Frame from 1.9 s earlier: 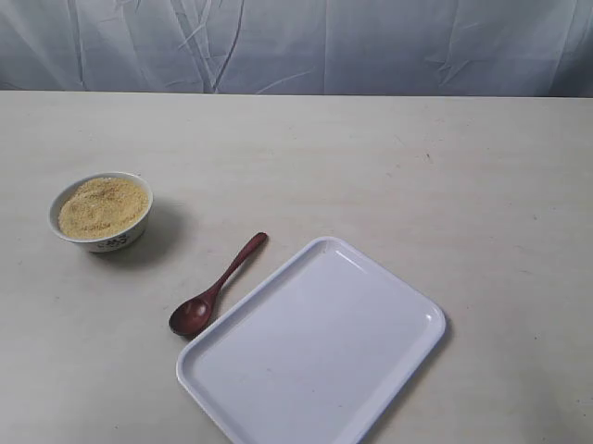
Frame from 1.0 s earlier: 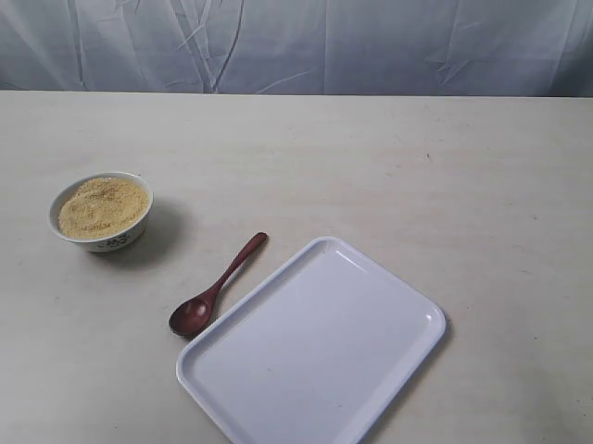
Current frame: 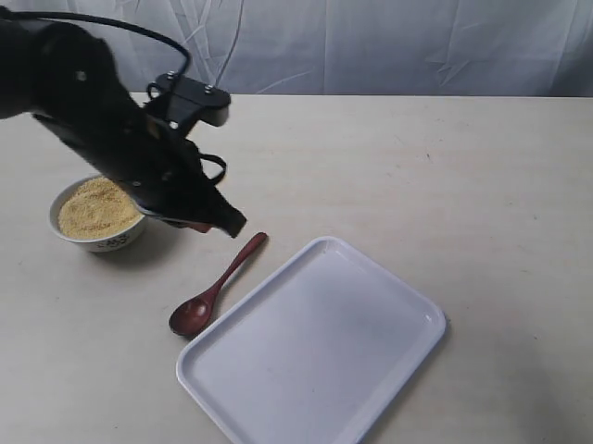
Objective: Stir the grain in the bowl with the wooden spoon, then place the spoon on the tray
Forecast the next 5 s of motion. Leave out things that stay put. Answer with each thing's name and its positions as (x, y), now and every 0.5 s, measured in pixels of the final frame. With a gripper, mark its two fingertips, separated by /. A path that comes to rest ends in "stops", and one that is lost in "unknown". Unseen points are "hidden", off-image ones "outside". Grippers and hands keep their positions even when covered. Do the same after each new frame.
dark red wooden spoon: (216, 288) (216, 288) (216, 287) (202, 269) (140, 183) (100, 153) (103, 186) (105, 193) stops
robot's left gripper: (214, 226)/(215, 226) (246, 252)/(249, 254) (235, 255)/(252, 268) (237, 267)/(245, 273) (172, 138)/(183, 141) (110, 125)/(121, 125) (115, 157)/(125, 158) (109, 164)/(132, 167) (100, 89)/(122, 92) (98, 111)/(117, 108) (123, 139)/(143, 132)

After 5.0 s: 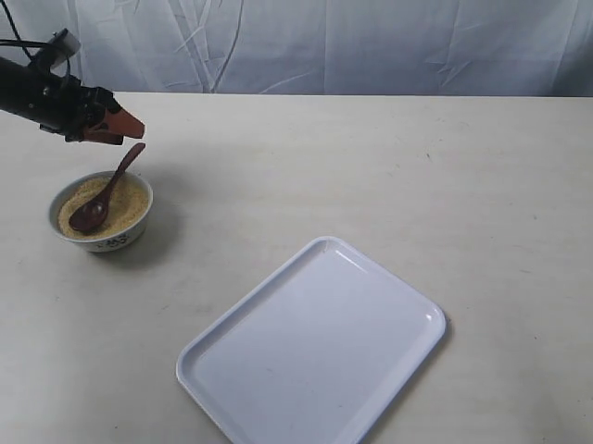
dark red wooden spoon: (106, 191) (106, 192) (91, 172) (75, 149) (68, 134) (68, 142) (91, 150) (128, 168) (118, 176) (114, 183) (109, 185)
robot's left gripper: (123, 139)/(143, 132) (131, 166)/(149, 159) (137, 167)/(146, 163) (115, 128)/(118, 125) (105, 49)/(106, 45) (108, 92)/(111, 93) (151, 110)/(154, 111) (172, 136)/(176, 135) (154, 144)/(159, 142) (138, 152)/(155, 147) (109, 130)/(125, 123)

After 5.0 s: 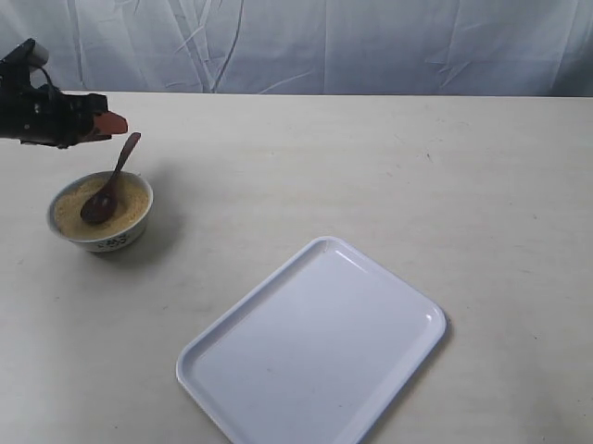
dark red wooden spoon: (109, 185) (110, 185) (108, 186) (98, 184) (81, 188) (73, 191) (74, 192) (75, 195) (77, 194) stops
robot's left gripper: (109, 130)/(125, 123) (119, 131)/(139, 129) (125, 140)/(148, 144) (113, 148)/(136, 152) (66, 162)/(92, 163) (71, 156)/(96, 154) (40, 156)/(67, 152) (15, 159)/(35, 144) (58, 164)/(65, 144) (61, 143)/(62, 141) (56, 164)/(65, 141)

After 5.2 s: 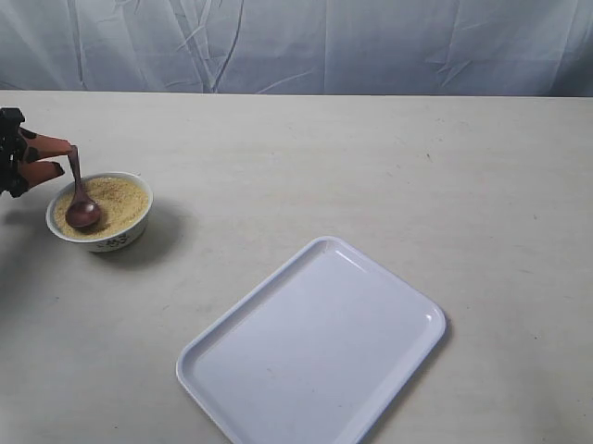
dark red wooden spoon: (81, 193) (78, 194) (75, 188) (64, 164) (43, 131) (73, 144) (87, 167) (92, 161) (96, 153) (108, 169) (96, 158)
robot's left gripper: (58, 167)/(66, 144) (75, 161)/(80, 137) (81, 146)/(82, 140) (55, 108)/(56, 102) (46, 57)/(49, 55) (101, 85)/(106, 87) (115, 116)/(120, 117) (128, 119)/(131, 119) (122, 96)/(125, 96) (134, 118)/(137, 118) (123, 89)/(126, 89)

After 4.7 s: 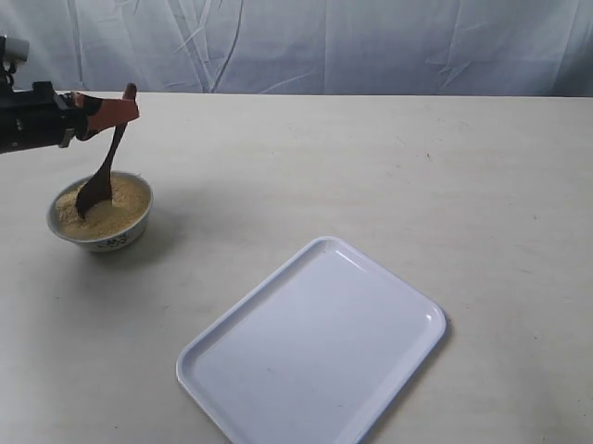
dark red wooden spoon: (106, 162) (88, 155) (99, 169) (106, 159) (101, 157) (96, 156) (110, 172) (107, 149) (151, 162) (217, 205) (293, 301)
robot's left gripper: (131, 106)/(134, 105) (115, 103)/(119, 104) (128, 117)/(131, 116) (132, 103)/(135, 102) (133, 130)/(136, 129) (132, 113)/(135, 111) (142, 130)/(145, 129) (149, 104)/(152, 103) (141, 88)/(145, 87) (300, 163)/(305, 163) (361, 273)/(368, 275)

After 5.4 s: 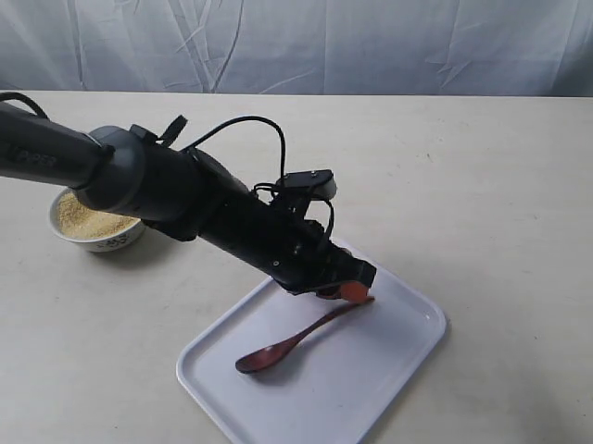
robot's left gripper: (349, 295)/(371, 300) (308, 250)/(314, 251) (109, 197)/(109, 197) outside outside outside outside stops

